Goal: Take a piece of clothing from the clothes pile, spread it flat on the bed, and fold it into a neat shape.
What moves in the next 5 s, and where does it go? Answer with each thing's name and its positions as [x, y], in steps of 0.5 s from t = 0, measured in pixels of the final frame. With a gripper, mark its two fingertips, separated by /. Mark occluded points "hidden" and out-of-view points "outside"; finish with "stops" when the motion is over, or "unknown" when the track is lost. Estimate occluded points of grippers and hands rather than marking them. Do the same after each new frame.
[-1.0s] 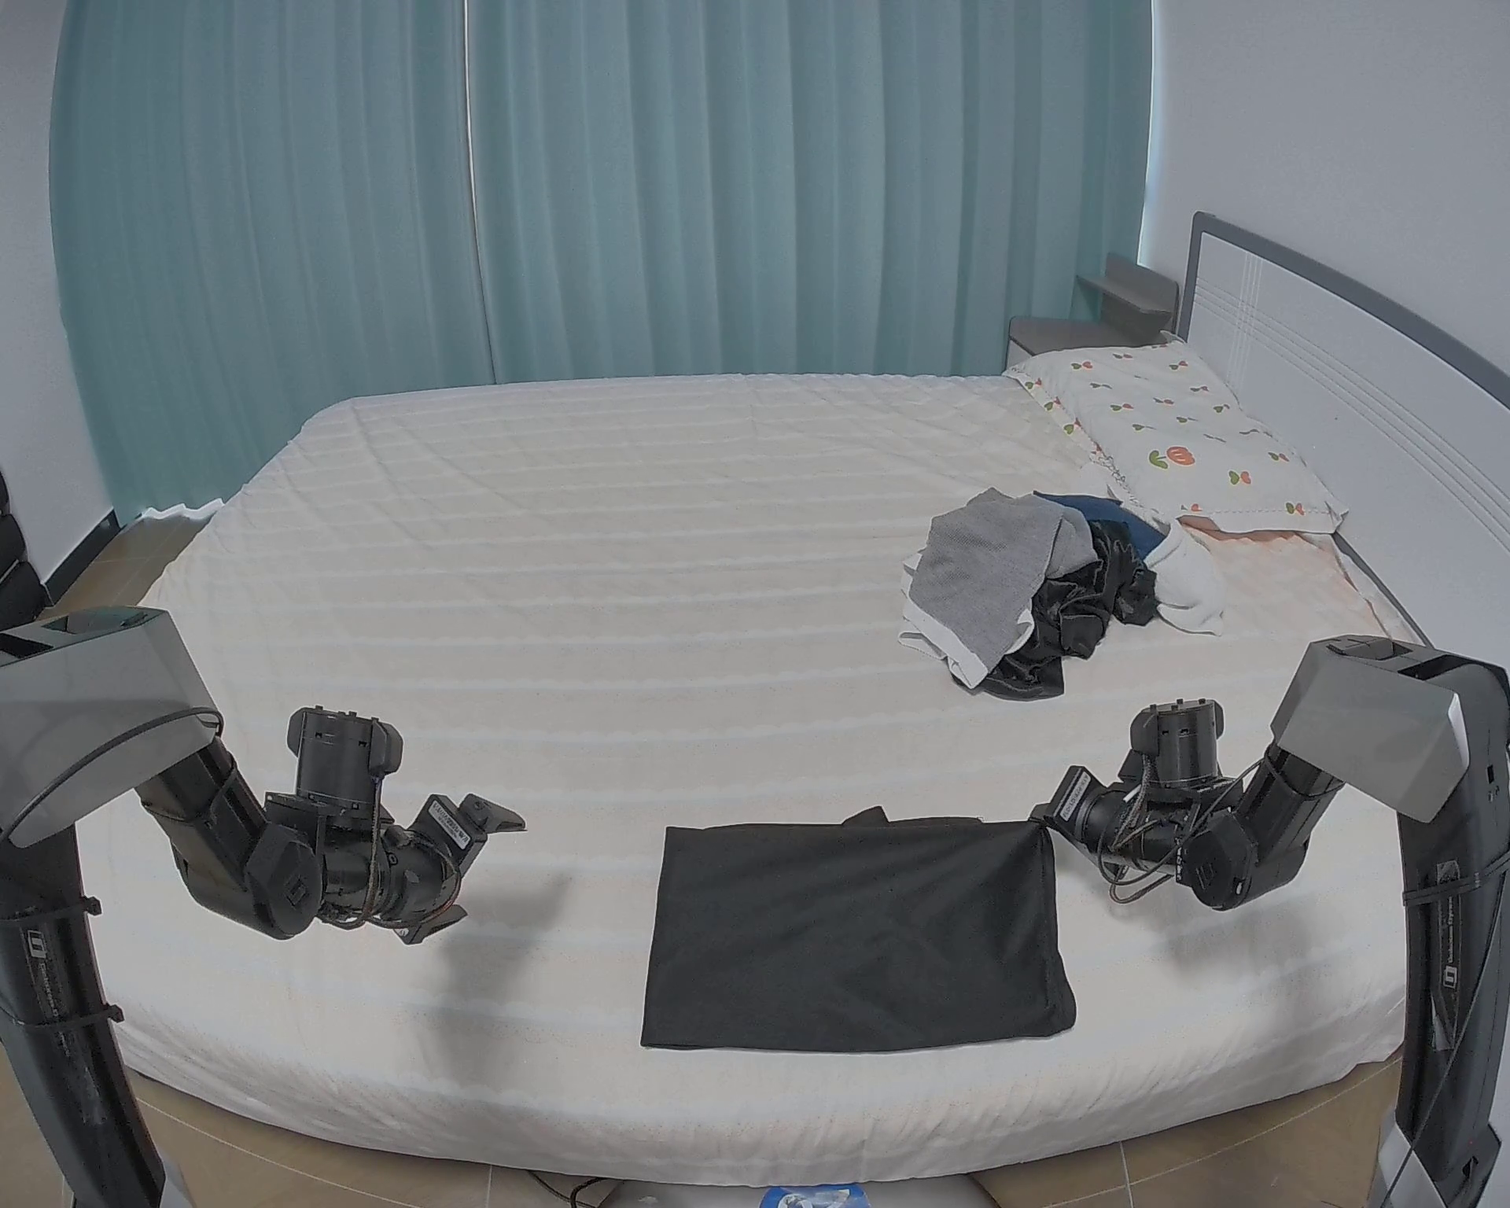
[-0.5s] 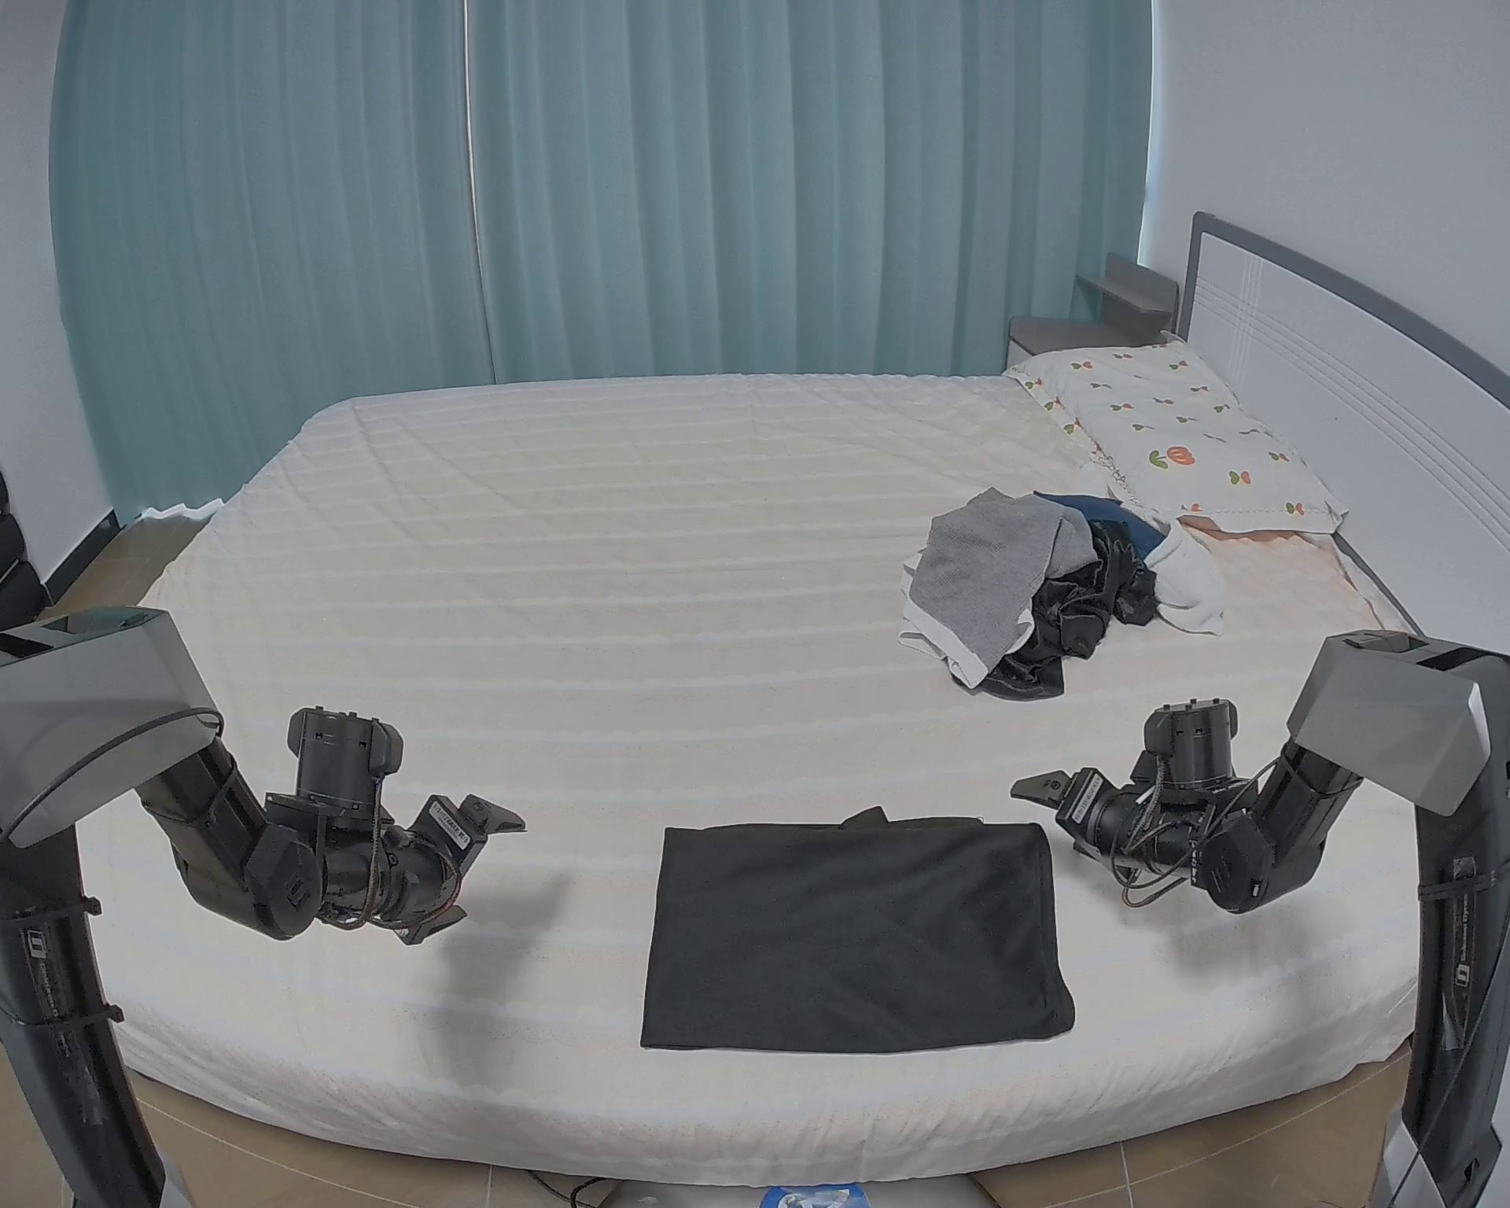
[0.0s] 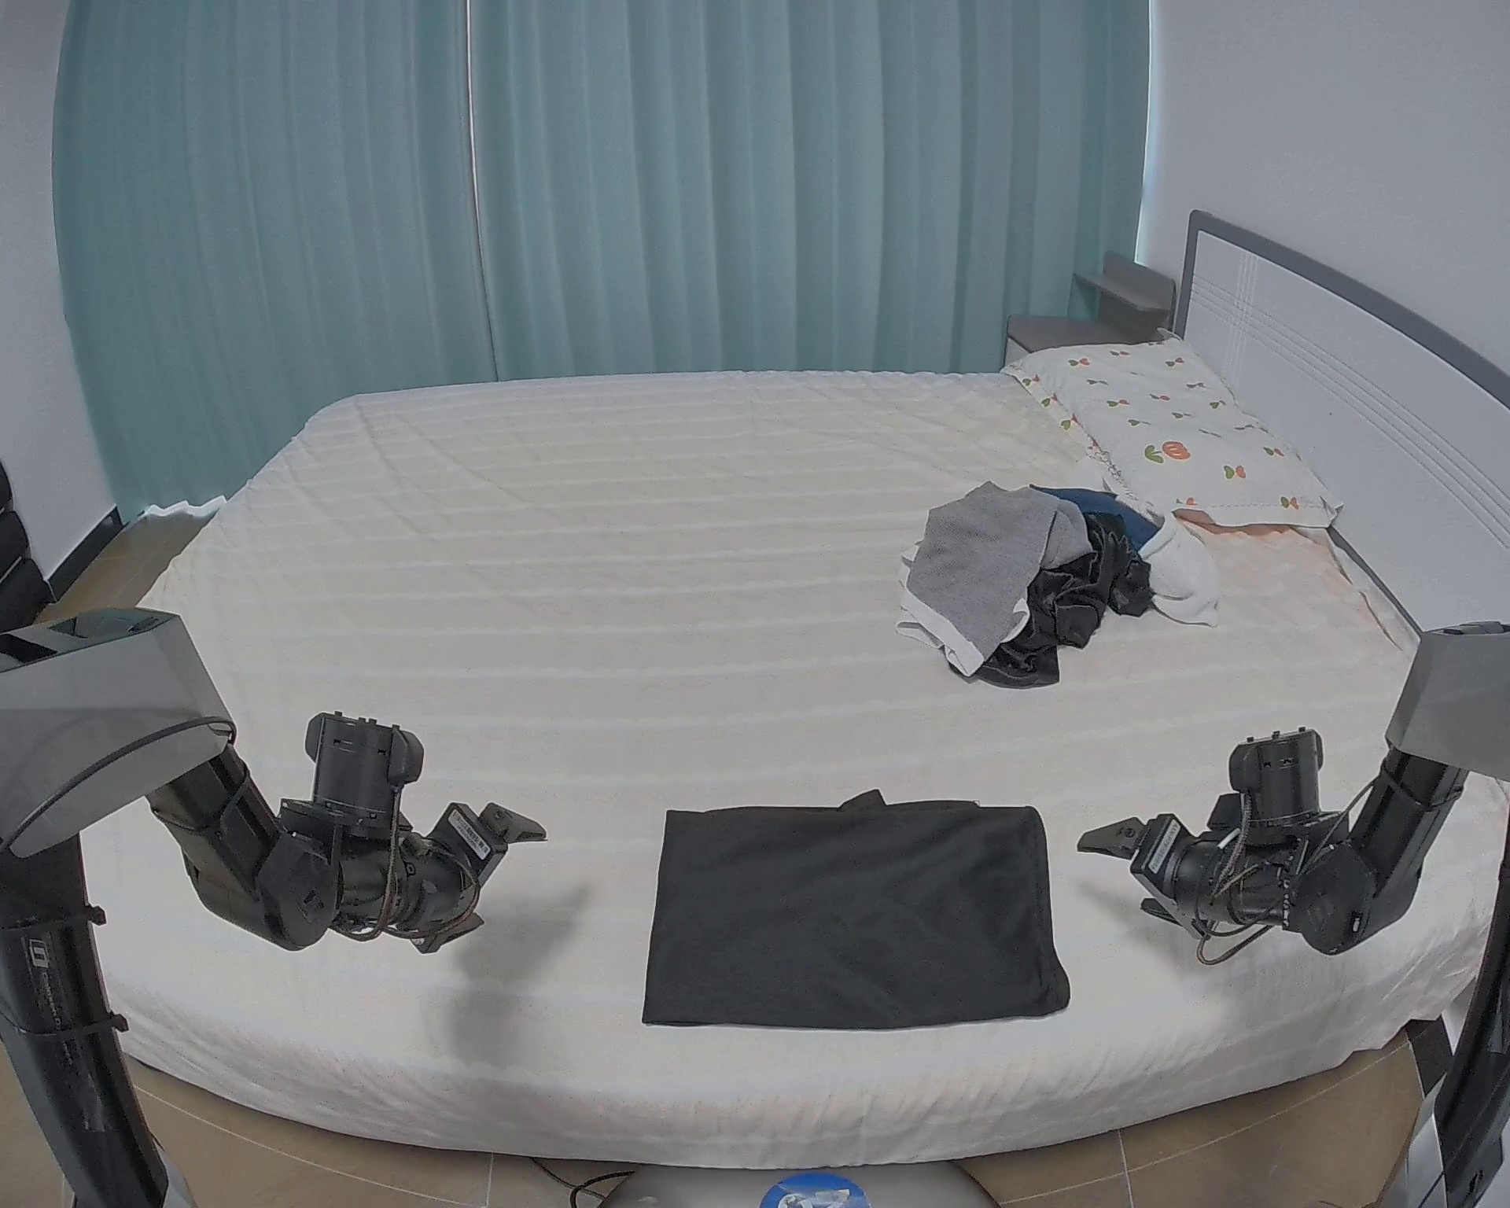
black folded garment: [854, 913] [856, 880] [786, 882] [761, 890] [736, 897] [731, 899] [730, 899] [729, 899] [731, 898] [739, 905] [740, 913]
robot's left gripper: [483, 916]/[544, 835] [511, 912]/[574, 830] [517, 896]/[582, 814] [517, 866]/[603, 824] [531, 883]/[616, 852] [535, 886]/[619, 856] [570, 880]/[576, 878] [568, 873]/[574, 871] [564, 880]/[570, 878] [555, 879]/[561, 877] [552, 887]/[558, 885]

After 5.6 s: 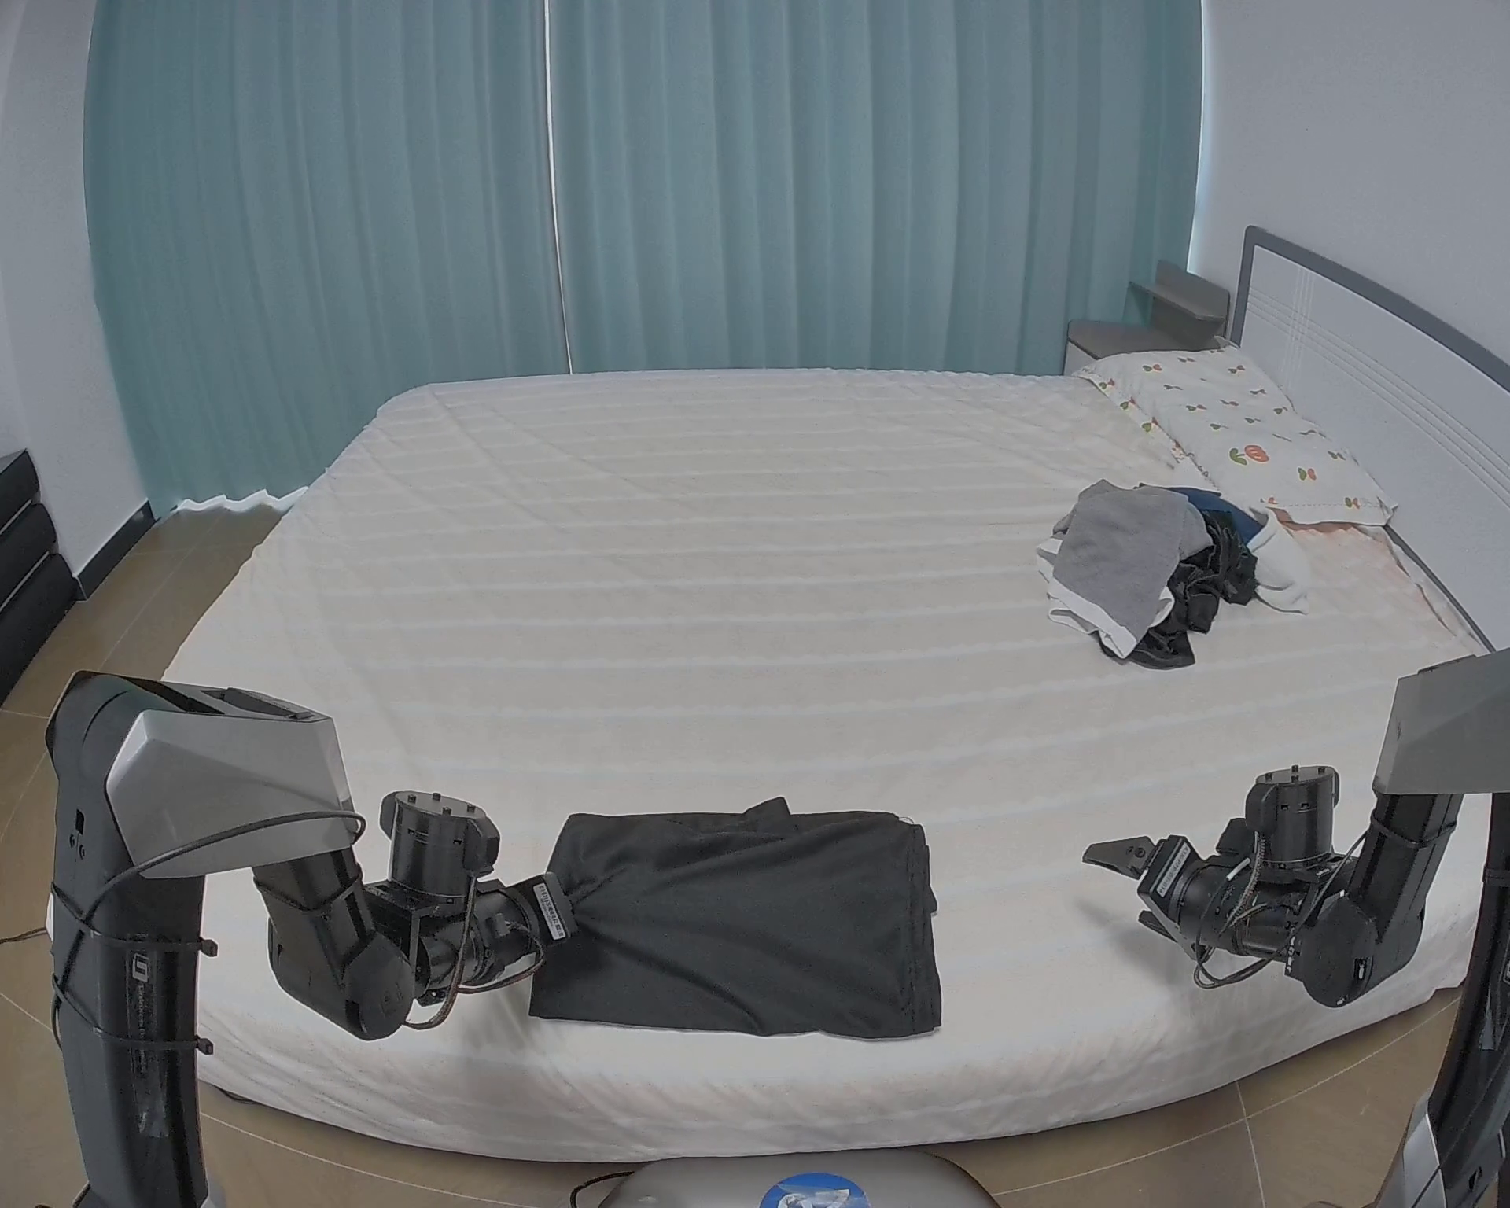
robot's left gripper: [555, 903]/[562, 901] [556, 924]/[575, 918] [503, 907]/[593, 876] [405, 832]/[490, 787] [266, 757]/[352, 711] [112, 792]/[203, 785] outside/[96, 964] [7, 957]/[114, 1011] [95, 1014]/[207, 1090] [71, 1010]/[172, 1059] [81, 1011]/[187, 1070]
robot's right gripper: [1092, 847]/[1145, 908] [1092, 847]/[1145, 908] [1102, 828]/[1154, 890] [1165, 757]/[1215, 826] [1294, 745]/[1347, 797] [1417, 902]/[1468, 874] [1461, 1004]/outside [1450, 986]/outside [1391, 1045]/[1478, 977] stops

